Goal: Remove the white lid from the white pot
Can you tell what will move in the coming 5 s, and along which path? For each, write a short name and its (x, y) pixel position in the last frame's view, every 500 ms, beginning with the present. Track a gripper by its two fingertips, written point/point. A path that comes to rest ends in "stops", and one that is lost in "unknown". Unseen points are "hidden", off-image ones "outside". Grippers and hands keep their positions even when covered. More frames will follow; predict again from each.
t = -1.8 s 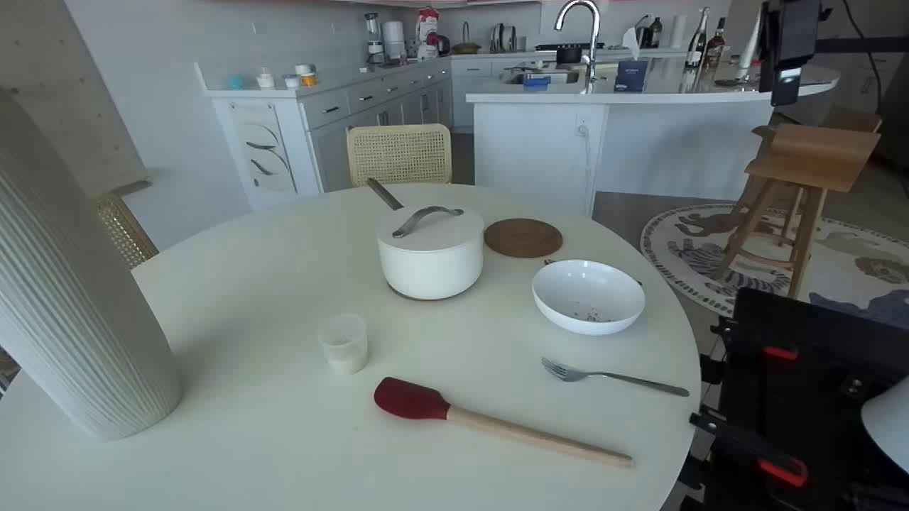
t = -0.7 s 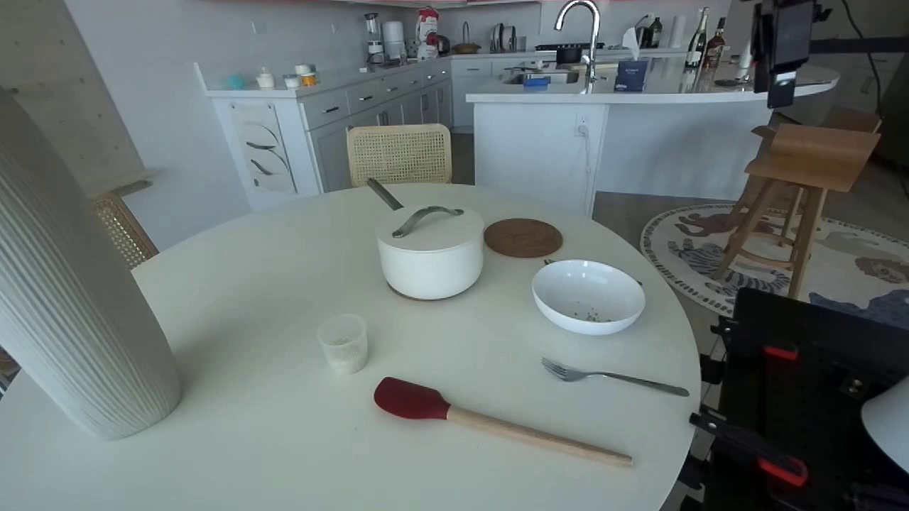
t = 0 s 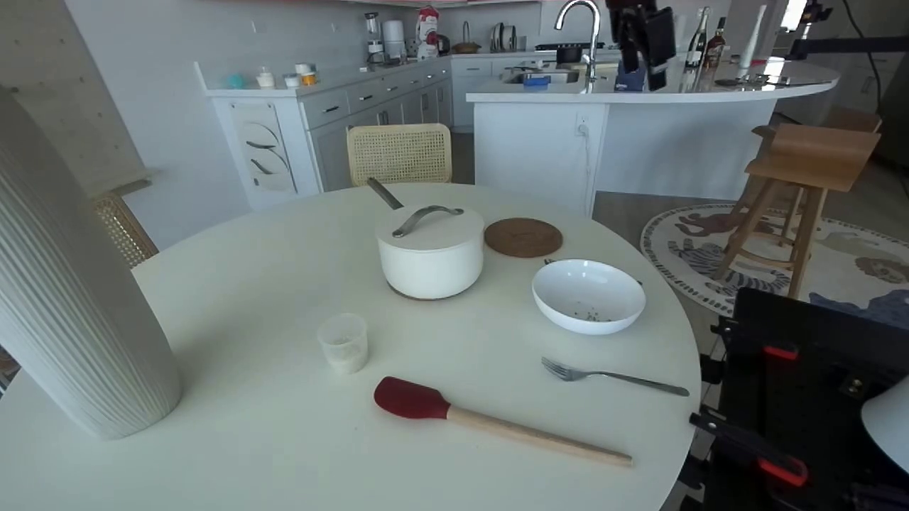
gripper: (629, 72)/(654, 88) (522, 78)/(548, 93) (444, 102)/(472, 114) (420, 129)/(448, 140) (420, 155)/(449, 164) (421, 178)/(452, 185) (424, 196)/(455, 205) (423, 205)/(455, 215) (429, 213)/(454, 222) (433, 215)/(441, 218) (433, 215)/(441, 218)

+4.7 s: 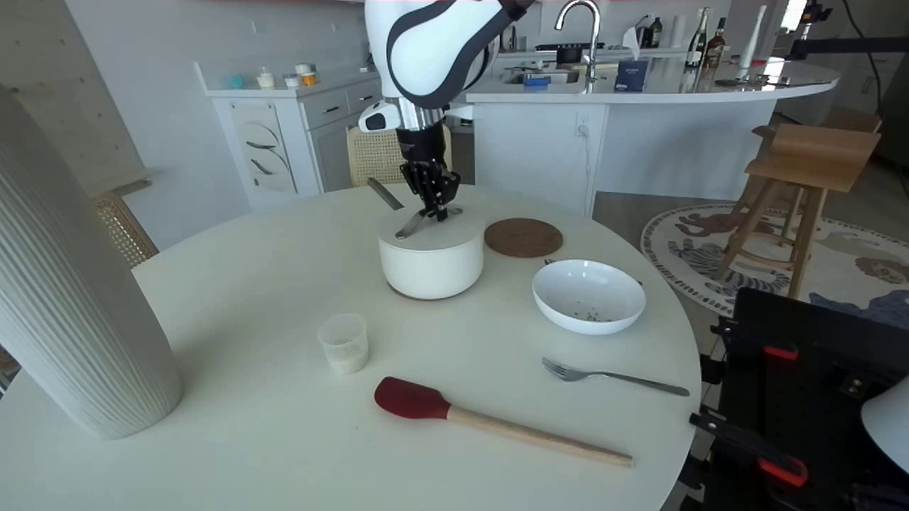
white pot lid with metal handle: (432, 226) (436, 216) (440, 207) (457, 201) (477, 196) (493, 190) (511, 189) (527, 194) (536, 201) stops
gripper: (433, 215)/(441, 218) (433, 213)/(441, 217) (443, 194)/(451, 198) (460, 188)/(467, 192) (481, 185)/(487, 189) (497, 179)/(503, 183) (515, 178)/(519, 181) (537, 186)/(541, 189) (541, 192)/(545, 196) stops

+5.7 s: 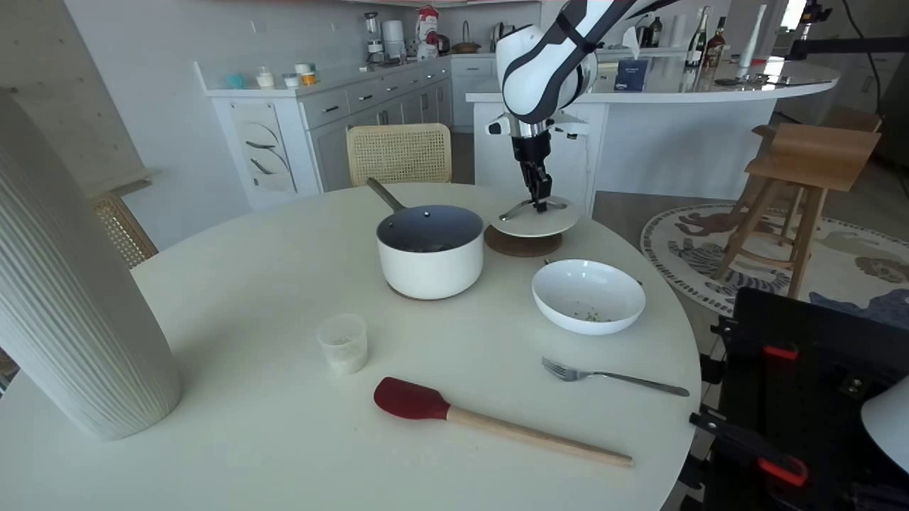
white pot lid with metal handle: (534, 216) (527, 221) (524, 225) (525, 230) (527, 234) stops
gripper: (538, 206)/(542, 210) (529, 211)/(533, 215) (528, 215)/(532, 219) (529, 221)/(533, 225) (531, 224)/(534, 228) (533, 225)/(536, 229) (530, 223)/(537, 230) (525, 210)/(537, 225) (522, 196)/(534, 211) (519, 184)/(535, 200) (527, 186)/(550, 207)

